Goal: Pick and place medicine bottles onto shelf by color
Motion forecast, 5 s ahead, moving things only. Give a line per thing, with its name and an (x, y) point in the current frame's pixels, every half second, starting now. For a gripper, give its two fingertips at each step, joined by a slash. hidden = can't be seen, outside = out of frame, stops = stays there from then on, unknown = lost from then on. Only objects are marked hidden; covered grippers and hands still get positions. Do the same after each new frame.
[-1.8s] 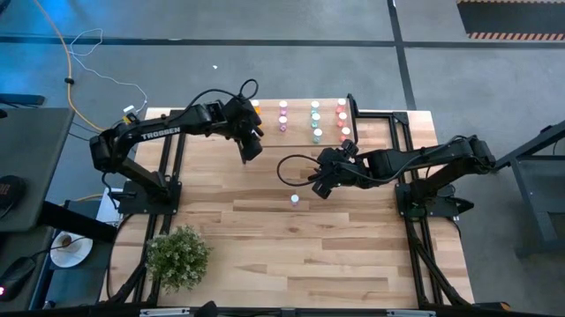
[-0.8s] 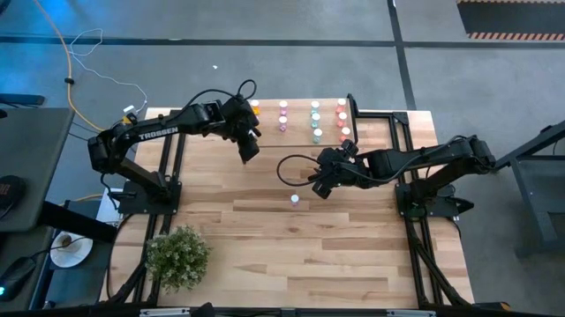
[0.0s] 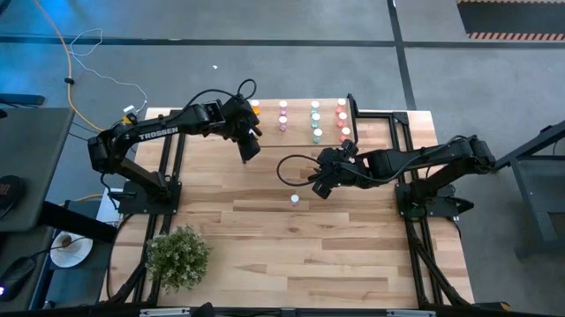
robot's left gripper: (253, 134)/(256, 140) (253, 134)/(256, 140) (253, 133)/(256, 139) (253, 132)/(257, 138) (253, 132)/(257, 138) (253, 131)/(257, 139) (252, 129)/(257, 138) (251, 125)/(257, 135) (255, 125)/(260, 134) (254, 116)/(259, 126) (246, 129)/(249, 140)
robot's right gripper: (315, 169)/(322, 159) (315, 169)/(322, 159) (315, 169)/(322, 159) (315, 169)/(322, 159) (315, 169)/(322, 159) (315, 169)/(322, 159) (315, 169)/(322, 159) (315, 169)/(322, 159) (315, 169)/(322, 159) (315, 169)/(322, 159) (318, 181)/(325, 172)

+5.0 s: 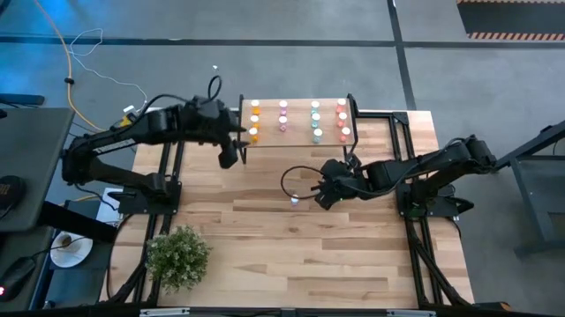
purple bottle with white cap: (295, 201) (295, 201) (295, 201) (295, 201) (295, 201) (295, 201) (295, 201) (295, 201) (295, 199) (293, 192) (284, 176)
robot's left gripper: (246, 129)/(249, 140) (244, 149)/(246, 161) (246, 163)/(247, 175) (250, 169)/(250, 182) stops
robot's right gripper: (318, 181)/(325, 172) (318, 193)/(325, 185) (314, 204)/(320, 195) (313, 209)/(318, 200) (305, 214)/(310, 204) (301, 208)/(307, 199) (295, 206)/(302, 197) (291, 202)/(297, 195) (293, 200)/(295, 197) (290, 196)/(293, 193) (284, 178)/(288, 174)

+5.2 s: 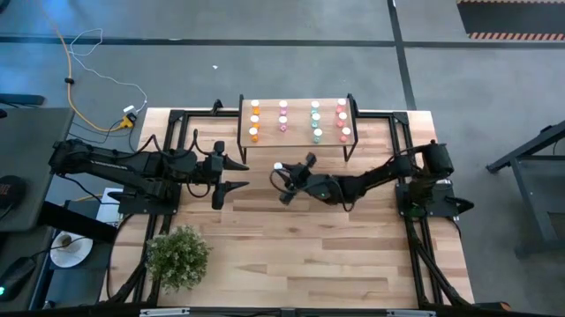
purple bottle with white cap: (278, 168) (277, 151) (279, 146) (280, 142) (282, 139) (282, 138) (283, 138) (285, 138) (289, 141) (289, 139) (287, 137)
robot's right gripper: (277, 170)/(280, 166) (274, 153)/(277, 149) (302, 149)/(305, 145) (289, 143)/(293, 139) (279, 139)/(283, 135) (279, 139)/(282, 136) (282, 138)/(286, 135) (281, 137)/(285, 134) (289, 143)/(293, 140) (283, 139)/(288, 137) (281, 135)/(285, 133)

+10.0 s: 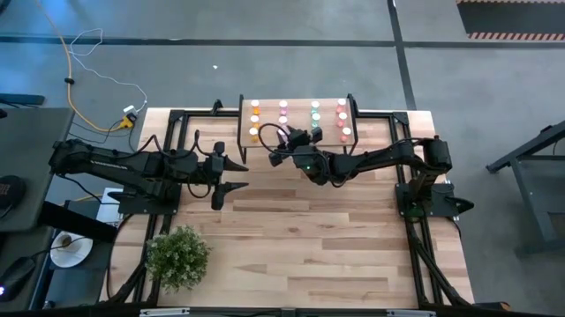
robot's left gripper: (249, 171)/(249, 184) (248, 171)/(249, 183) (248, 170)/(248, 183) (229, 150)/(234, 162) (229, 157)/(233, 168) (232, 163)/(235, 175) (237, 168)/(240, 179) (241, 165)/(245, 175) (242, 162)/(245, 172) (243, 158)/(244, 160) (244, 156)/(244, 156)
robot's right gripper: (278, 132)/(287, 127) (287, 136)/(296, 129) (307, 134)/(316, 127) (345, 125)/(355, 119) (366, 132)/(376, 128) (367, 148)/(377, 145) (366, 156)/(376, 154) (362, 159)/(367, 158) (361, 155)/(361, 155) stops

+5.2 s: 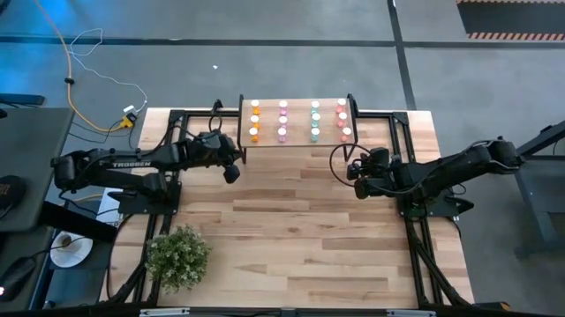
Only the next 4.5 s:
robot's left gripper: (243, 154)/(243, 154) (243, 149)/(243, 149) (242, 147)/(242, 147) (243, 148)/(243, 148) (245, 163)/(245, 163) (231, 174)/(231, 174) (224, 180)/(224, 180) (223, 184)/(223, 184) (225, 173)/(225, 173) (225, 168)/(225, 168)
robot's right gripper: (361, 154)/(361, 154) (361, 154)/(361, 154) (360, 154)/(360, 154) (354, 157)/(354, 157) (350, 150)/(350, 150) (345, 156)/(345, 156) (351, 163)/(351, 163) (351, 169)/(351, 169) stops

